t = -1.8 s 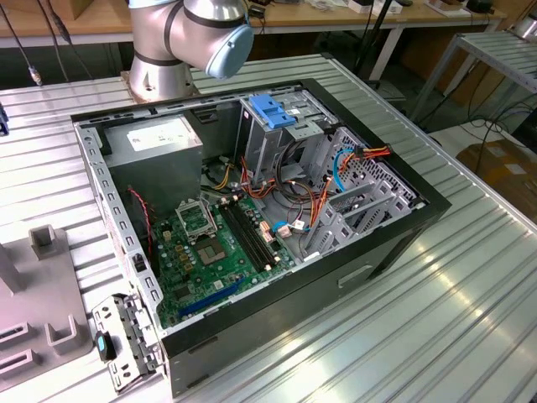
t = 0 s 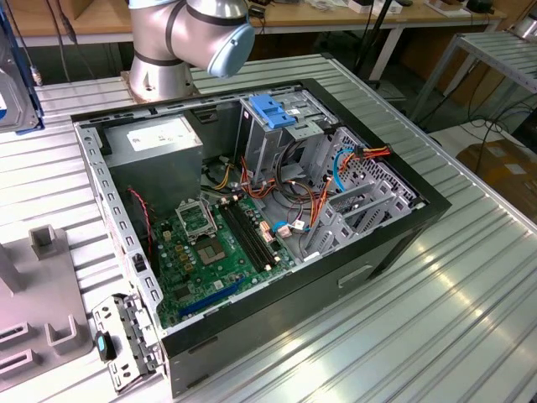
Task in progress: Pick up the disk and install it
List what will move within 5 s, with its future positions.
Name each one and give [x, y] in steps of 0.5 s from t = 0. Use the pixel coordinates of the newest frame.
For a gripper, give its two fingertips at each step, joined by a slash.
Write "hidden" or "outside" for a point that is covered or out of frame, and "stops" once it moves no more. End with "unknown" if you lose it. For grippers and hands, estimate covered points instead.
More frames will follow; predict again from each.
hard disk in blue caddy: [0, 69] [2, 67] [5, 65] [8, 63] [13, 62] [19, 62] [25, 61] [31, 61] [38, 60] [45, 60] [54, 58]

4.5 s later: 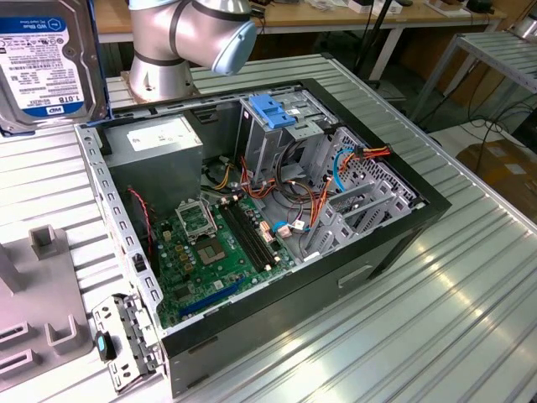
hard disk in blue caddy: [45, 60] [54, 58] [60, 59] [66, 60] [71, 65] [75, 69] [85, 72] [100, 74] [126, 71] [148, 69] [162, 67]
gripper: outside outside [4, 20]/[8, 36] [11, 23]/[15, 39] [15, 27]/[19, 43] [19, 34]/[24, 51] [35, 38]/[40, 55] [57, 40]/[63, 56] [86, 39]/[93, 54] [112, 37]/[120, 53] [128, 37]/[137, 51]

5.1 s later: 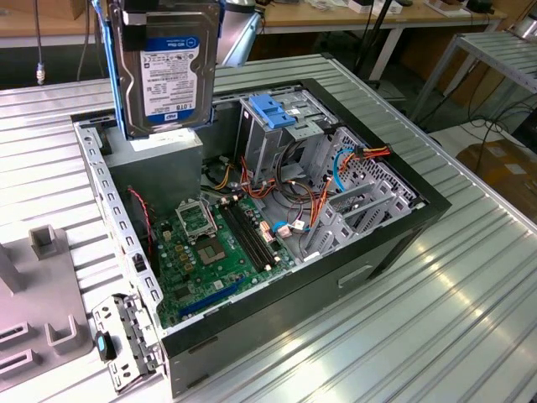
hard disk in blue caddy: [164, 67] [173, 66] [178, 65] [178, 66] [179, 66] [182, 72] [188, 78] [198, 86] [212, 89] [228, 88] [246, 86]
gripper: [130, 37]/[138, 51] [142, 37]/[151, 51] [145, 37]/[154, 51] [145, 36]/[154, 51] [146, 38]/[155, 52] [148, 40]/[157, 55] [153, 48]/[163, 64] [161, 60]/[171, 76] [182, 62]/[193, 78] [202, 62]/[214, 77] [220, 60]/[232, 75]

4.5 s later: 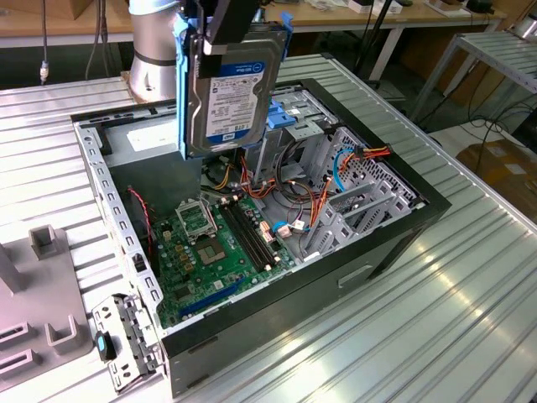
hard disk in blue caddy: [228, 88] [246, 86] [258, 85] [266, 85] [270, 89] [275, 96] [282, 103] [289, 112] [298, 120] [309, 124] [321, 127]
gripper: [202, 62]/[214, 77] [220, 60]/[232, 75] [236, 59]/[248, 73] [242, 59]/[254, 74] [245, 63]/[258, 78] [251, 69]/[264, 85] [258, 78]/[271, 93] [266, 86]/[280, 103] [275, 95]/[290, 112] [287, 99]/[302, 116] [301, 100]/[316, 117]

